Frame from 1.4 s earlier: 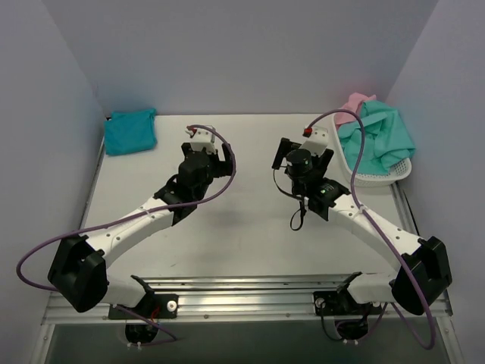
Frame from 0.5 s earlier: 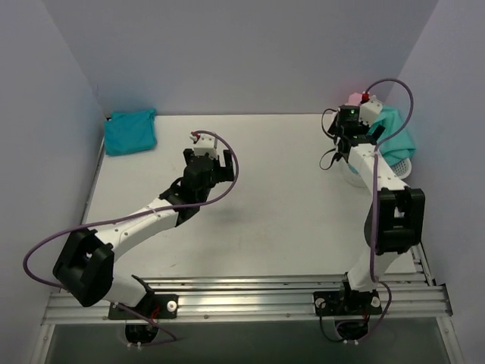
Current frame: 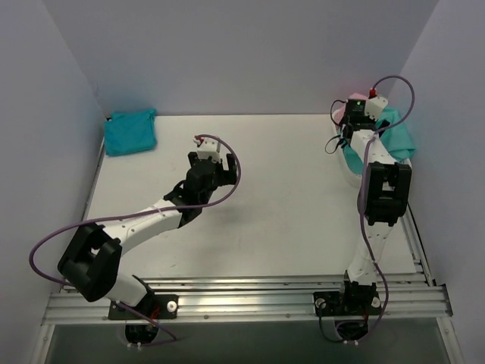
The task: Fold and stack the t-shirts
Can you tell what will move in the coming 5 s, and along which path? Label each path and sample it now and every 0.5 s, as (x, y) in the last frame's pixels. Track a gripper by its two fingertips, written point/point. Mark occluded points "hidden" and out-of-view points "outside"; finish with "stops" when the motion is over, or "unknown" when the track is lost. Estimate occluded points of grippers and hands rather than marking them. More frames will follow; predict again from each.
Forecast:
mint green t-shirt: (377, 140) (377, 140) (377, 140) (377, 140) (377, 140) (377, 140) (376, 138) (350, 131) (212, 154) (231, 205) (245, 217)
robot's left gripper: (212, 163)/(236, 165) (214, 166)/(237, 168) (215, 169)/(238, 171) (215, 168)/(238, 170) (215, 169)/(238, 171) (216, 169)/(239, 171) (216, 169)/(239, 171) (207, 159)/(231, 159) (180, 159)/(205, 155) (178, 168)/(204, 161) (204, 142)/(227, 139)
robot's right gripper: (353, 126)/(374, 139) (361, 131)/(380, 144) (358, 125)/(376, 139) (358, 112)/(377, 126) (358, 124)/(373, 136) (370, 129)/(371, 130) (368, 114)/(370, 115) (296, 72)/(298, 72) (251, 81)/(253, 81) (312, 150)/(314, 151) (300, 193)/(301, 193)

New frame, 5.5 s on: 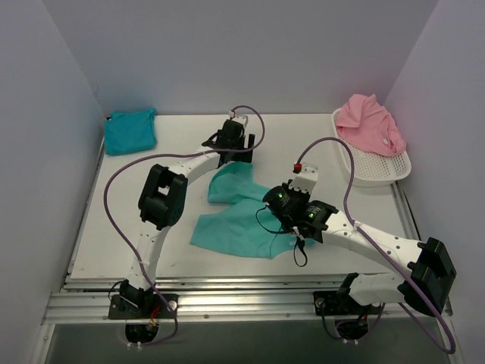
mint green t-shirt: (246, 218) (246, 218) (246, 218) (246, 218) (247, 217) (251, 206) (251, 214) (255, 240) (260, 249) stops
robot's left gripper: (229, 153)/(249, 157) (236, 162)/(255, 167) (246, 162)/(259, 166) (240, 164)/(253, 167) (243, 165)/(243, 165) (214, 144)/(214, 144) (149, 168)/(149, 168) (171, 184)/(171, 184) (201, 202)/(207, 201) (212, 190)/(236, 190) (217, 247)/(238, 250)
robot's right gripper: (288, 197)/(290, 198) (287, 198)/(289, 198) (288, 198)/(290, 198) (290, 198)/(291, 199) (291, 198)/(293, 199) (309, 174)/(311, 174) (347, 161)/(349, 161) (332, 176)/(334, 176) (304, 195)/(305, 195) (305, 191)/(306, 191) (307, 192)/(309, 192)

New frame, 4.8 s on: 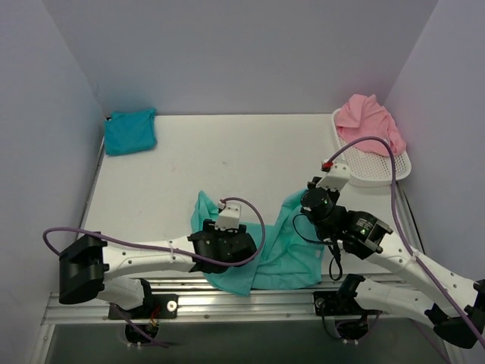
mint green t-shirt: (260, 249) (260, 249) (260, 251) (263, 249) (269, 242) (273, 236) (274, 234) stops
robot's left gripper: (213, 238)/(234, 242) (232, 264)/(251, 268) (241, 269)/(259, 275) (240, 271)/(259, 279) (227, 252)/(249, 260) (185, 246)/(212, 245) (259, 261)/(284, 273) (273, 271)/(295, 284) (276, 272)/(295, 282) (280, 271)/(290, 275) (282, 272)/(282, 272)
robot's right gripper: (307, 192)/(309, 192) (309, 193)/(311, 194) (312, 195)/(314, 195) (312, 183)/(313, 184) (308, 163)/(309, 163) (320, 162)/(321, 162) (316, 161)/(317, 161) (316, 162)/(317, 163) stops

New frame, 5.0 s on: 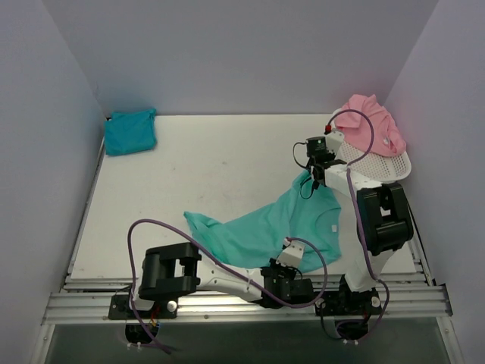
mint green t-shirt: (277, 234) (285, 218) (285, 207) (250, 208) (228, 206) (234, 193) (236, 150) (239, 142) (242, 178) (241, 194) (238, 194)
robot's left gripper: (280, 273)/(280, 273) (235, 229)/(235, 229) (171, 196)/(171, 196) (145, 167)/(145, 167) (159, 126)/(159, 126) (178, 152)/(178, 152) (172, 127)/(172, 127) (104, 103)/(104, 103) (103, 132)/(103, 132) (153, 141)/(153, 141) (174, 149)/(174, 148)
robot's right gripper: (318, 165)/(319, 166) (322, 151)/(324, 151) (363, 159)/(365, 159) (346, 146)/(348, 146) (308, 144)/(310, 144) (302, 146)/(304, 146) (302, 126)/(304, 127) (367, 91)/(369, 91) (377, 107)/(379, 107) (304, 128)/(306, 128) (291, 141)/(298, 142)

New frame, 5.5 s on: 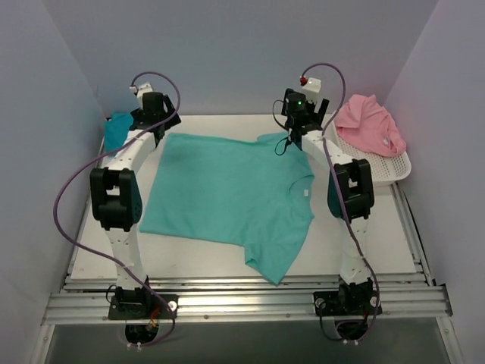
robot's left gripper: (153, 127)/(173, 118) (151, 164)/(172, 152) (158, 203)/(177, 189) (160, 208)/(180, 194) (161, 205)/(180, 191) (160, 204)/(180, 190) (159, 206)/(178, 191) (155, 220)/(174, 204) (164, 243)/(187, 231) (153, 254)/(174, 239) (159, 258)/(177, 245)
robot's right gripper: (293, 106)/(318, 113) (271, 148)/(296, 154) (257, 209)/(284, 215) (269, 248)/(296, 258) (275, 256)/(300, 269) (265, 252)/(288, 263) (280, 260)/(281, 260) (293, 252)/(295, 253) (294, 240)/(295, 241) (298, 233)/(300, 234) (306, 229)/(307, 230)

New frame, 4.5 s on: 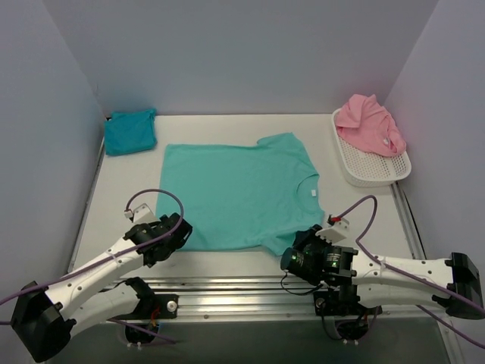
mint green t-shirt: (242, 198) (244, 198) (244, 198) (244, 198) (244, 197) (245, 197) (245, 194) (245, 189) (246, 184) stops
robot's left gripper: (154, 255)/(173, 241) (161, 257)/(179, 244) (166, 260)/(185, 245) (175, 257)/(187, 248) (182, 249)/(182, 249) (181, 244)/(181, 244) (183, 226)/(183, 226) (188, 199)/(188, 199) (192, 197)/(192, 197) (187, 196)/(189, 195) (175, 195)/(193, 181)
robot's right gripper: (299, 233)/(300, 234) (306, 229)/(307, 230) (307, 230)/(308, 231) (307, 230)/(308, 230) (308, 231)/(309, 232) (313, 233)/(314, 234) (311, 221)/(312, 222) (312, 204)/(313, 205) (308, 193)/(309, 194) (293, 176)/(310, 193) (295, 165)/(314, 184)

